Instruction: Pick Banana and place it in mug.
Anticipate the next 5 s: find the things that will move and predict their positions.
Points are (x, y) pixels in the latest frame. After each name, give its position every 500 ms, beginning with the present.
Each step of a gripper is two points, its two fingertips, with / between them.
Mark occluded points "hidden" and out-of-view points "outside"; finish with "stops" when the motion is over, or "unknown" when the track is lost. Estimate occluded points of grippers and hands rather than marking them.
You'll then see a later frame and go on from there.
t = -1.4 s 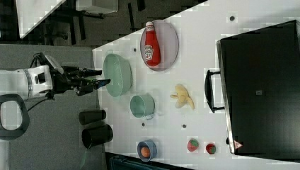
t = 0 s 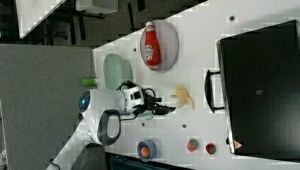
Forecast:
peeled toy banana: (182, 97) (182, 95) (182, 94) (163, 94) (131, 94) (99, 95) (108, 104) (133, 116) (136, 114) (138, 111) (140, 108)
black robot gripper: (162, 100)/(176, 109) (168, 99)/(181, 105) (174, 98)/(186, 102) (157, 98)/(169, 101) (125, 99)/(137, 102) (93, 101)/(106, 103) (103, 108)/(114, 112) (128, 118)/(136, 124) (116, 110)/(124, 120) (102, 101)/(110, 116) (88, 92)/(97, 111)

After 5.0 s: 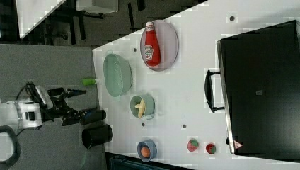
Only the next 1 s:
black robot gripper: (87, 92)/(96, 110) (101, 97)/(110, 120) (104, 100)/(113, 123)

